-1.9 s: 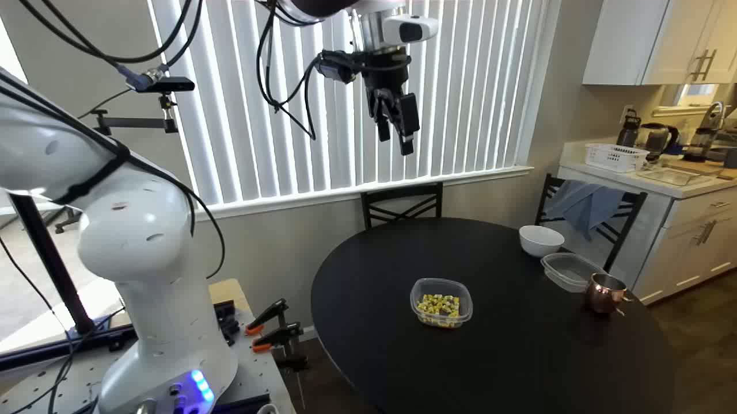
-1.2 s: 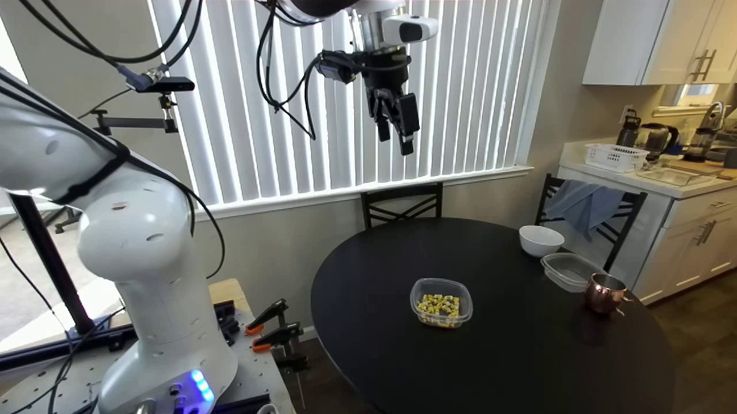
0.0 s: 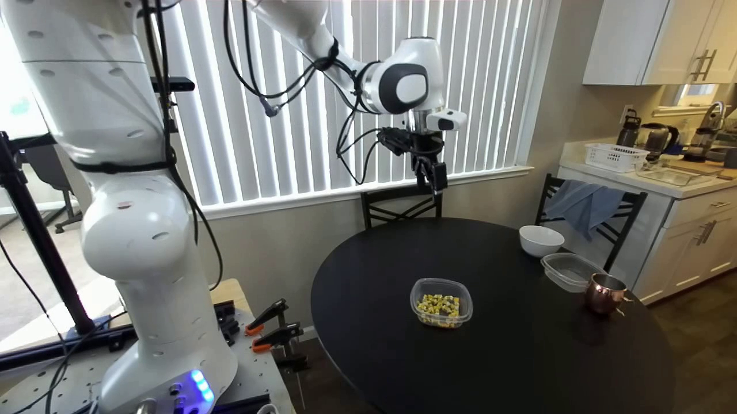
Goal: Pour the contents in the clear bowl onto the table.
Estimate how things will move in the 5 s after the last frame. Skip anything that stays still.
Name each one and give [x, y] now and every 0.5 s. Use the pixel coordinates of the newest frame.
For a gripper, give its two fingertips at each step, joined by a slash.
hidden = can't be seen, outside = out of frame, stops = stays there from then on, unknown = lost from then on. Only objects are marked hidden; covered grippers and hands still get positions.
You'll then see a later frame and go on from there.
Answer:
clear plastic bowl: [441, 302] [441, 302] [441, 302] [441, 302] [441, 302] [451, 300] [457, 303] [456, 314] [455, 325] stops
yellow wrapped candies: [439, 308] [439, 308] [439, 308] [439, 308] [439, 308] [450, 307] [458, 309] [456, 315] [454, 322] stops
gripper: [437, 202]/[423, 189] [471, 255]/[458, 240] [473, 265]/[461, 250] [465, 276]/[455, 263] [457, 305]/[452, 298] [477, 320]/[471, 313] [489, 329]/[482, 322] [482, 317]/[474, 310] [486, 312]/[474, 305] [511, 316]/[487, 315] [529, 336]/[494, 339]

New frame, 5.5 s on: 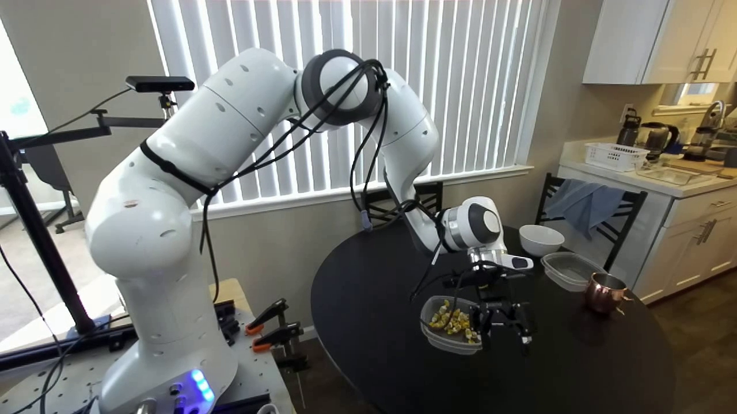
clear plastic bowl: [455, 325] [455, 325] [455, 325] [455, 325] [461, 327] [481, 329] stops
yellow wrapped candies: [454, 322] [454, 322] [454, 322] [454, 322] [460, 325] [479, 332] stops
gripper: [525, 357]/[490, 354] [501, 363]/[473, 346] [484, 348]/[466, 325] [480, 352]/[466, 328] [491, 359]/[482, 345] [493, 361]/[490, 356] [498, 364]/[490, 350] [505, 360]/[490, 337] [499, 360]/[484, 338] [495, 366]/[484, 350] [497, 362]/[492, 356]

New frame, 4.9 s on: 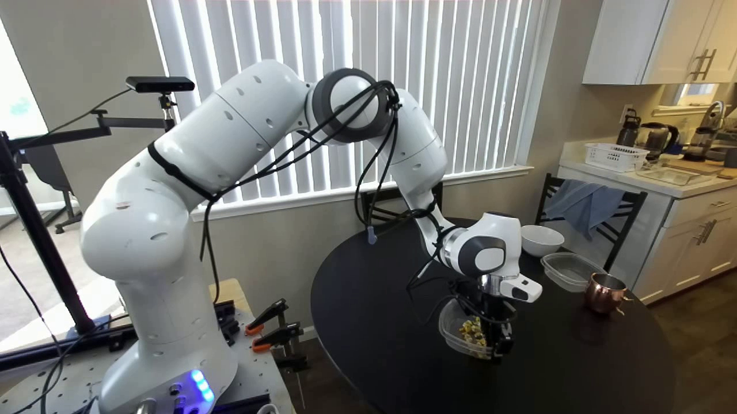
clear plastic bowl: [473, 329] [488, 322] [497, 320] [489, 285] [502, 256] [516, 228] [529, 198] [552, 136] [582, 83] [615, 95] [613, 216]
yellow wrapped candies: [479, 335] [491, 328] [500, 322] [489, 289] [484, 282] [480, 278] [478, 276] [458, 293] [445, 302] stops
gripper: [495, 364]/[491, 357] [512, 342]/[511, 340] [527, 329]/[526, 328] [515, 280]/[514, 280] [507, 266]/[506, 266] [522, 229]/[521, 230] [542, 170]/[541, 171] [551, 105]/[551, 107] [586, 31]/[586, 34] [623, 12]/[623, 15] [632, 164]/[631, 167]

